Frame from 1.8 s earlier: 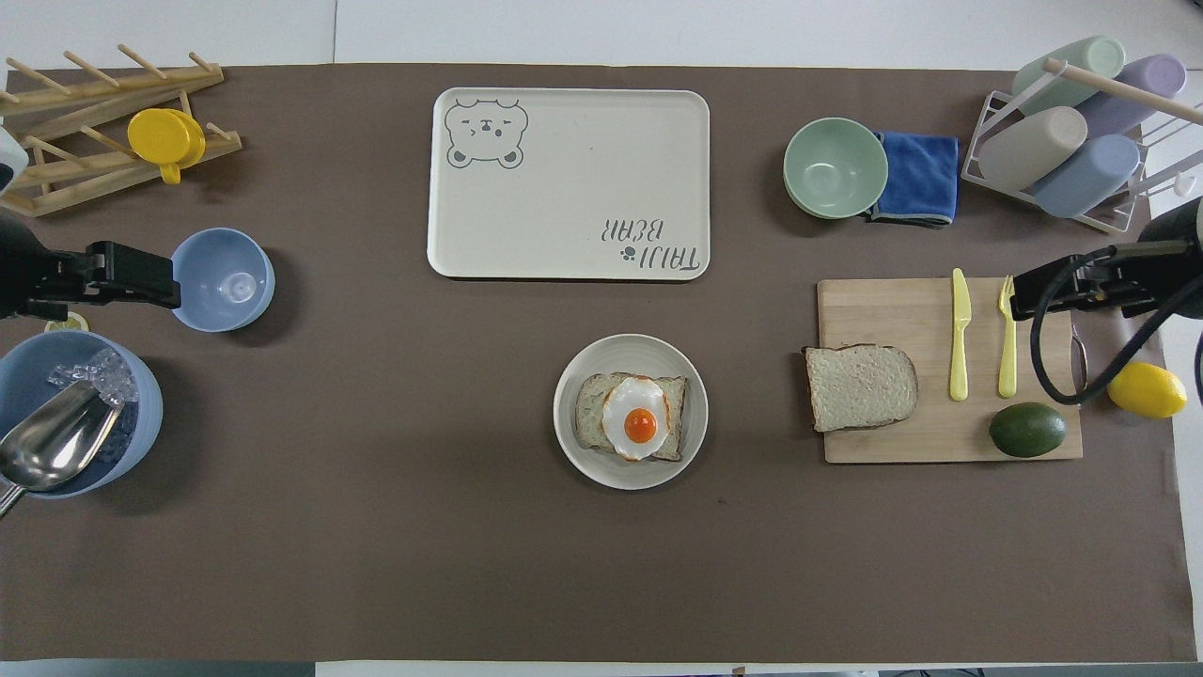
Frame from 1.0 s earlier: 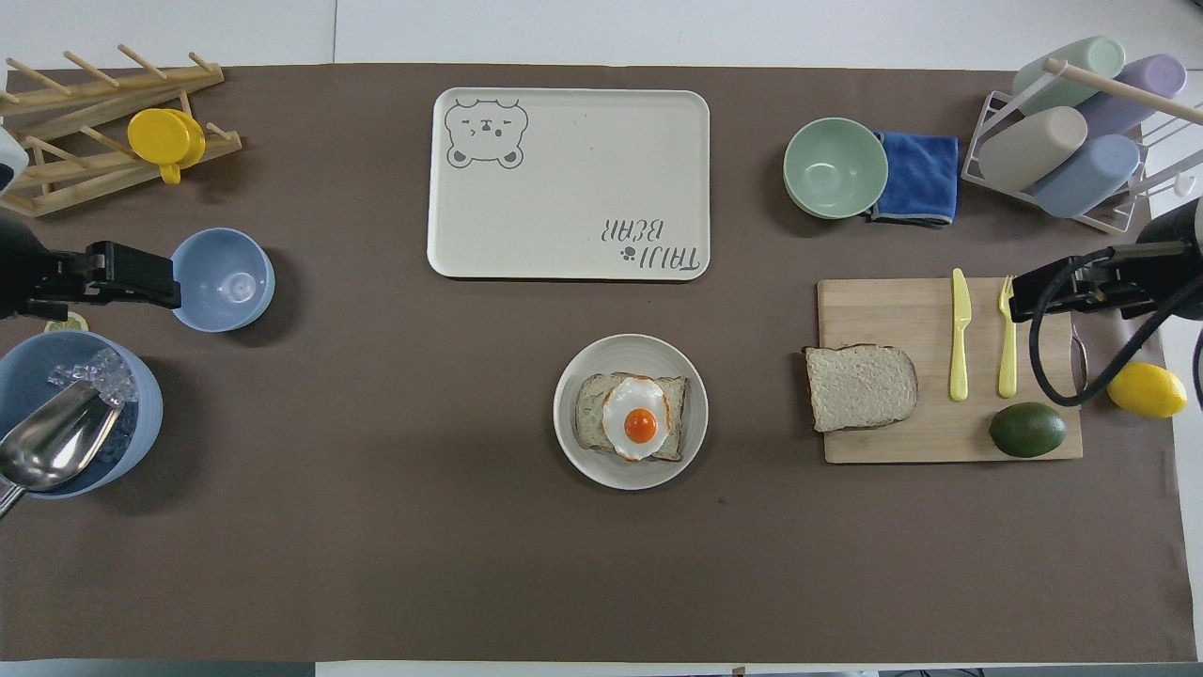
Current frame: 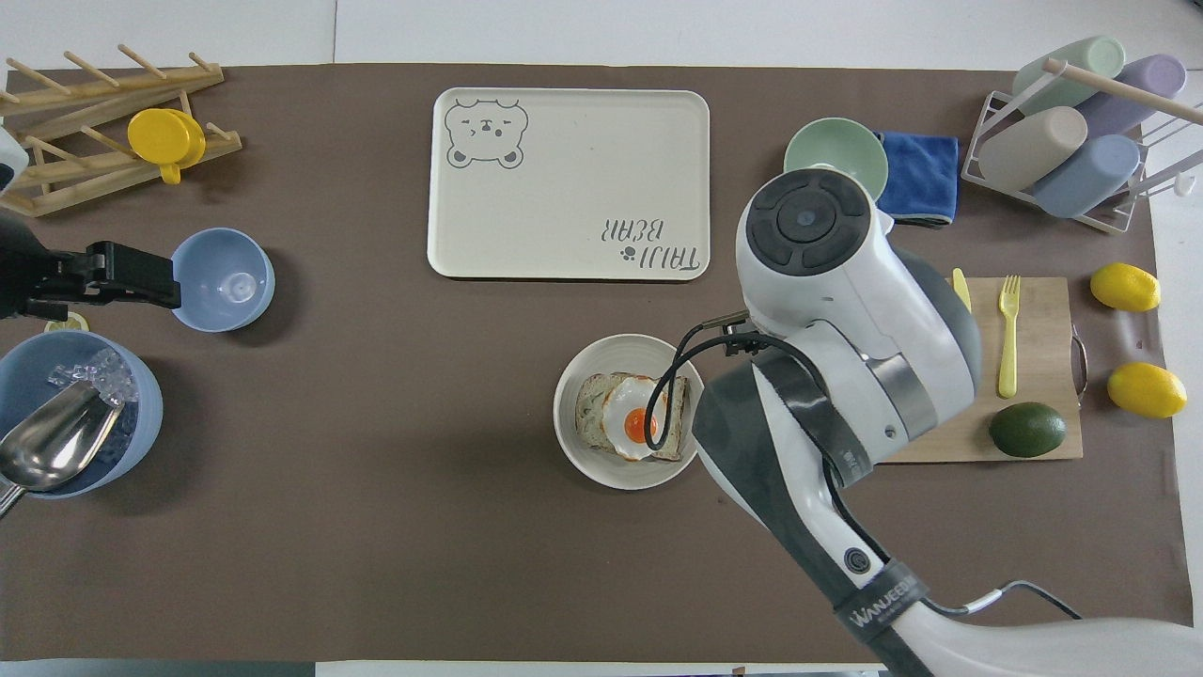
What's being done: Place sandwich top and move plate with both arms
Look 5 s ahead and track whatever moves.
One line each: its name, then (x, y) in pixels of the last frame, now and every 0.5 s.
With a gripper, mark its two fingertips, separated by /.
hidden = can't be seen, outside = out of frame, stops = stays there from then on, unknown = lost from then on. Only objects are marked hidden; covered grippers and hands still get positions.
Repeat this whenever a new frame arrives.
plain bread slice: hidden (859, 387) (859, 387) (859, 387) (861, 387) (861, 384) (805, 373) (734, 376) (684, 382) (643, 396) (633, 406)
robot's left gripper: (168, 293)/(61, 307) (162, 292)/(54, 307) (162, 292)/(54, 307) (161, 292)/(54, 307) (161, 292)/(54, 307) (161, 291)/(54, 306) (161, 291)/(53, 305) (154, 289)/(46, 305) (144, 285)/(37, 302) (145, 289)/(38, 306) (147, 300)/(42, 318)
robot's right gripper: (835, 333)/(756, 350) (826, 366)/(757, 386) (835, 384)/(769, 404) (845, 384)/(785, 404) (839, 386)/(806, 397) (828, 389)/(820, 391) (793, 372)/(785, 374) (713, 370)/(705, 373) (672, 377)/(664, 379) (629, 400)/(622, 402) (623, 403)/(616, 405)

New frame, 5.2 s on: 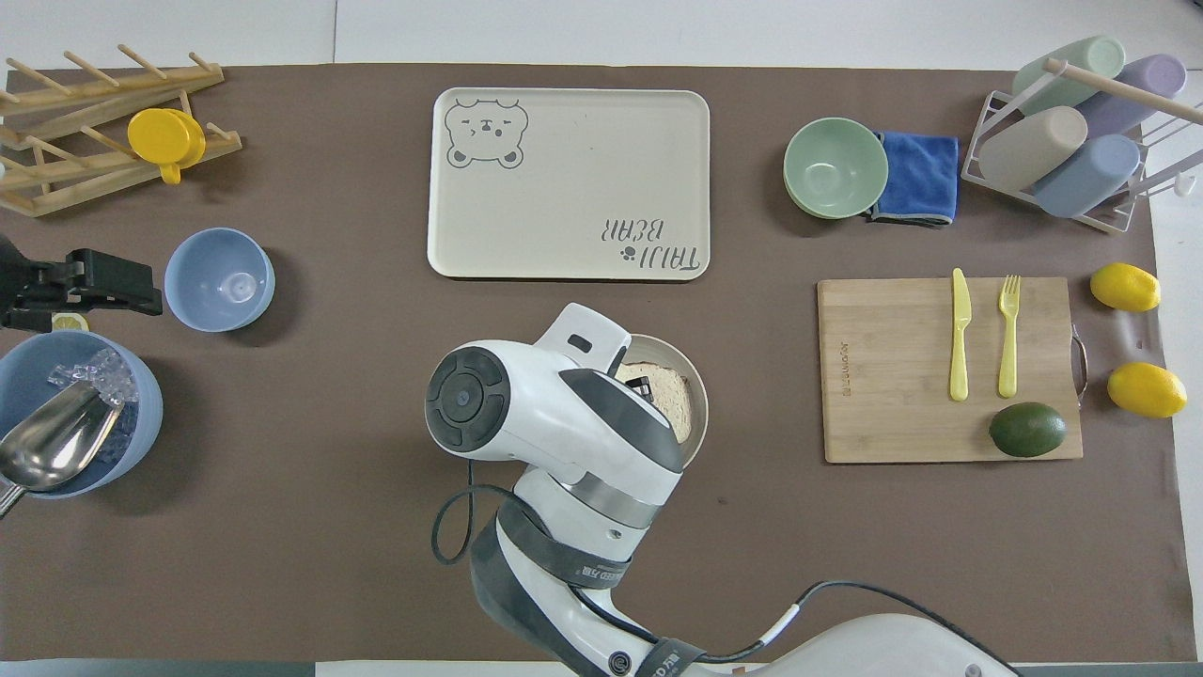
robot's left gripper: (149, 301)/(44, 319) (153, 300)/(49, 317) (159, 295)/(57, 312) (241, 301)/(152, 315) (403, 318)/(328, 329) (510, 355)/(441, 360) (542, 377)/(476, 378) (562, 393)/(497, 392) (574, 413)/(512, 413) (576, 417)/(522, 417) (574, 416)/(532, 416)
robot's right gripper: (618, 406)/(608, 409) (628, 412)/(585, 423) (632, 406)/(572, 421) (774, 336)/(688, 334) (1009, 311)/(909, 306) (1052, 308)/(951, 316) (1090, 313)/(989, 323) (1109, 318)/(1008, 325) (1126, 321)/(1026, 325) (1132, 302)/(1033, 311) (1139, 293)/(1040, 304)

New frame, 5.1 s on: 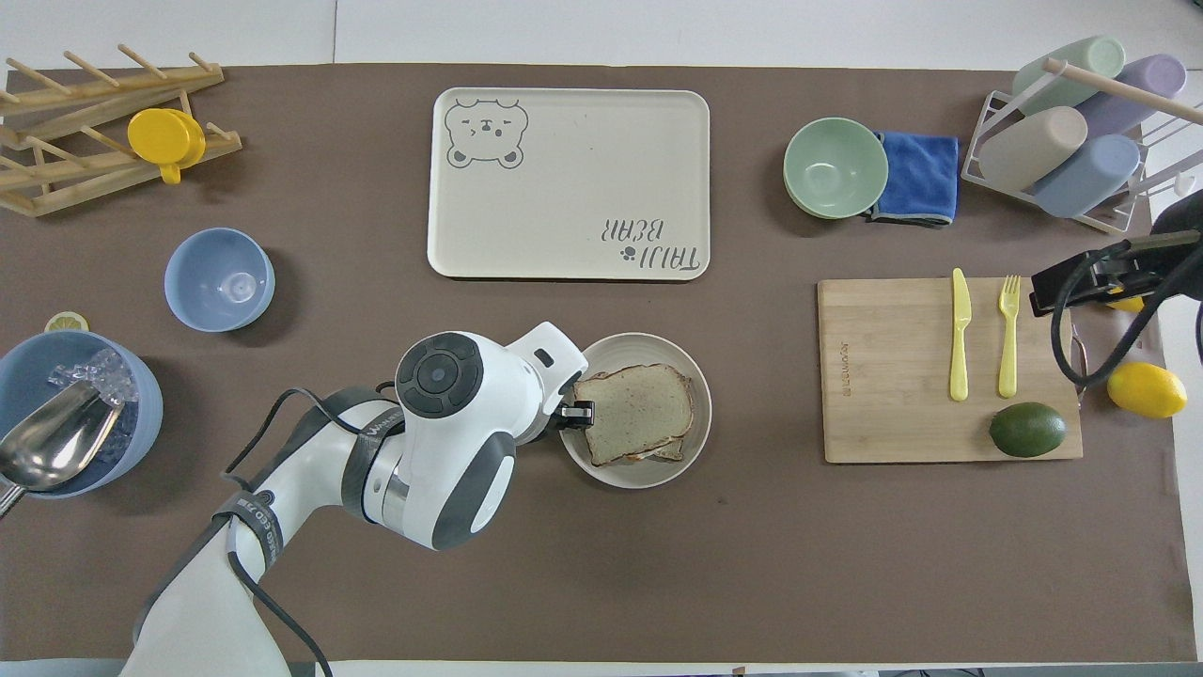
plain bread slice: (632, 412) (633, 412) (639, 419) (628, 402) (602, 330) (585, 257) (571, 209) (561, 184) (553, 178) stops
round white plate: (633, 410) (633, 410) (639, 419) (627, 404) (602, 335) (588, 264) (576, 218) (566, 191) (557, 184) stops
bread slice with fried egg: (635, 418) (635, 418) (639, 427) (628, 411) (604, 343) (589, 271) (577, 223) (567, 195) (560, 187) stops
robot's left gripper: (577, 417)/(538, 417) (573, 419)/(559, 419) (568, 418)/(565, 418) (561, 411)/(558, 411) (515, 334)/(513, 335) (499, 273)/(496, 274) (498, 229)/(495, 230) (494, 207)/(492, 209) (489, 209)/(487, 211) (486, 190)/(450, 213) (404, 154)/(347, 197)

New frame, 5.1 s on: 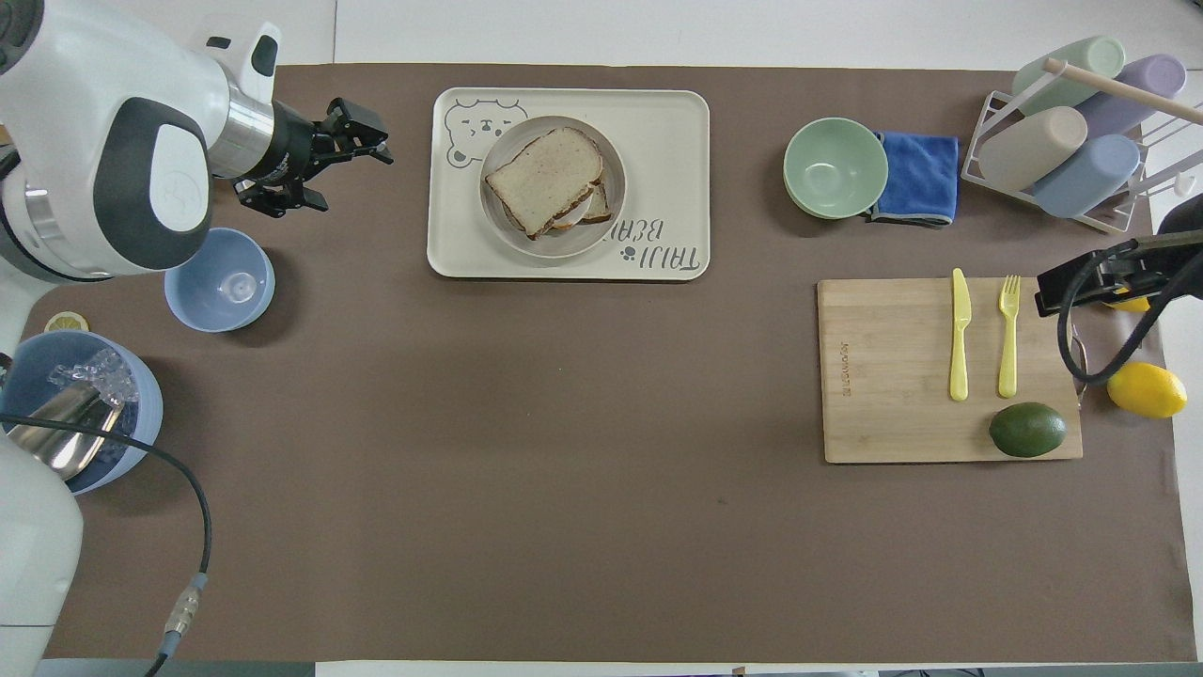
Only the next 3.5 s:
robot's left gripper: (388, 153)/(329, 198) (298, 160)/(223, 202) (177, 211)/(80, 241) (122, 308)/(7, 326) (136, 316)/(21, 330) (172, 303)/(62, 315) stops

